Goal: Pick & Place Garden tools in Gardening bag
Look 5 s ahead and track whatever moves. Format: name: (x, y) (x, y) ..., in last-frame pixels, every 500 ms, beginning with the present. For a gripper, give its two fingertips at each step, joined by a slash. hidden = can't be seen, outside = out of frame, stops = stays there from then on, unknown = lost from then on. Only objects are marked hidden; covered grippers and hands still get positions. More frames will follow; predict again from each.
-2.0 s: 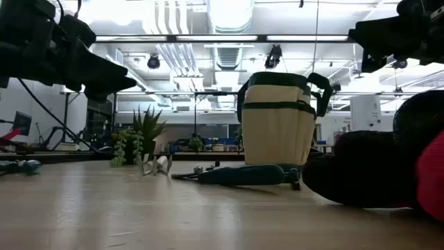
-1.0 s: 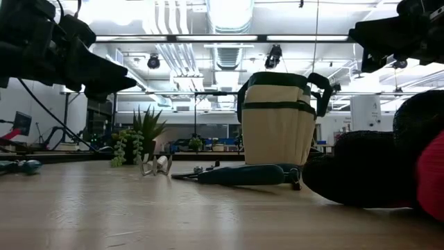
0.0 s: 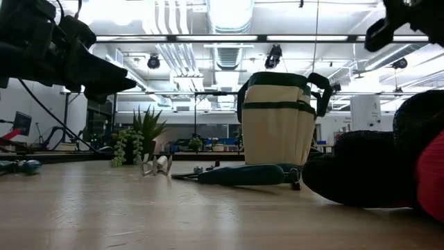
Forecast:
red and black gardening gloves: (394, 162) (394, 162) (394, 162) (394, 162) (393, 161) (390, 142) (369, 100) (323, 64) (293, 52) (287, 70) (282, 83)
robot's right gripper: outside outside outside outside outside outside (376, 45)/(373, 46) (310, 12)/(309, 12) (300, 58)/(299, 57) (296, 79)/(294, 78) (296, 75)/(283, 67)

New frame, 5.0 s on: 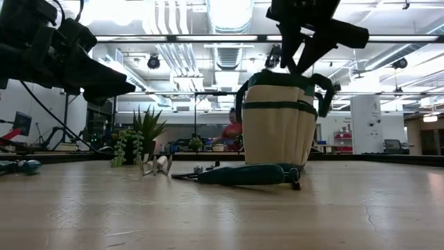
beige and green gardening bag: (279, 121) (279, 121) (280, 122) (282, 122) (280, 122) (277, 121) (274, 121) (269, 121) (260, 124) (251, 127) (240, 128)
robot's right gripper: (296, 75)/(283, 67) (290, 69)/(284, 60) (284, 82)/(281, 81) (291, 97)/(289, 98) (288, 69)/(283, 72) (313, 75)/(300, 77) (301, 84)/(297, 84) (277, 78)/(277, 78) (249, 75)/(249, 75) (233, 98)/(233, 98) (203, 91)/(203, 91)

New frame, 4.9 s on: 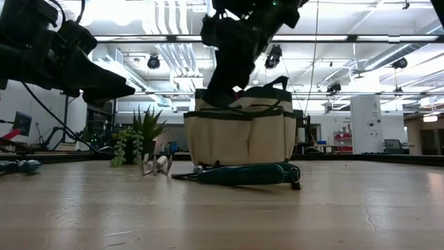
green-handled pruning shears: (240, 174) (240, 174) (240, 174) (240, 174) (240, 174) (240, 174) (242, 175) (259, 170) (308, 128) (331, 90) (336, 79)
robot's right gripper: (206, 95)/(206, 95) (207, 89)/(207, 90) (204, 55)/(204, 62) (207, 27)/(202, 39) (211, 98)/(207, 106) (273, 155)/(263, 154) (278, 178)/(271, 175) (286, 180)/(284, 179) (355, 128)/(351, 128) (337, 85)/(335, 86) (342, 56)/(341, 58)

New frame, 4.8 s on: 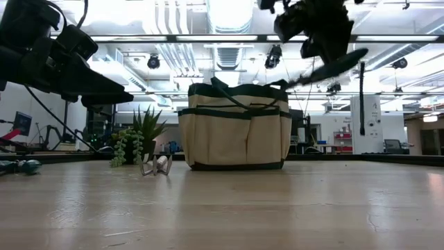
green-handled pruning shears: (323, 72) (356, 90) (375, 125) (374, 160) (374, 168) (374, 168) (373, 166) (378, 165) (381, 169) stops
robot's right gripper: (340, 72)/(339, 73) (362, 64)/(361, 66) (393, 127)/(388, 128) (389, 138)/(375, 138) (388, 151)/(375, 151) (403, 170)/(386, 165) (403, 170)/(399, 169) (417, 163)/(410, 162) (399, 158)/(381, 156) (408, 153)/(398, 152) outside

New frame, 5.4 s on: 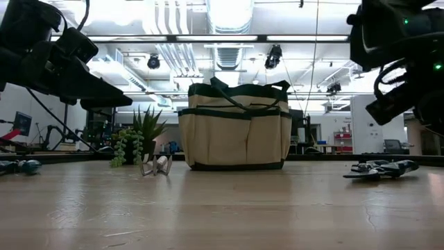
green-handled pruning shears: (381, 169) (368, 170) (361, 171) (361, 171) (363, 171) (373, 172) (355, 154) (329, 92) (307, 51) (305, 57) (291, 61)
robot's right gripper: outside (391, 173)/(394, 171) (352, 167)/(355, 166) (345, 142)/(351, 145) (349, 163)/(361, 167) (347, 174)/(354, 175) (334, 168)/(335, 168) (302, 83)/(302, 84) (297, 30)/(297, 31) (298, 37)/(298, 38) (287, 39)/(287, 39)

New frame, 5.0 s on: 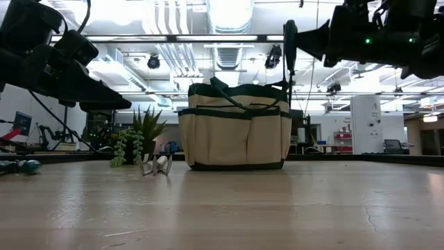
green-handled pruning shears: (291, 61) (282, 70) (271, 97) (273, 106) (276, 115) (278, 115) (280, 112) (284, 112) stops
robot's right gripper: (287, 39)/(287, 39) (278, 48)/(278, 48) (266, 74)/(267, 75) (269, 86)/(269, 87) (271, 96)/(273, 96) (270, 96)/(272, 96) (277, 74)/(282, 76) (291, 40)/(291, 47) (310, 14)/(302, 25) outside outside

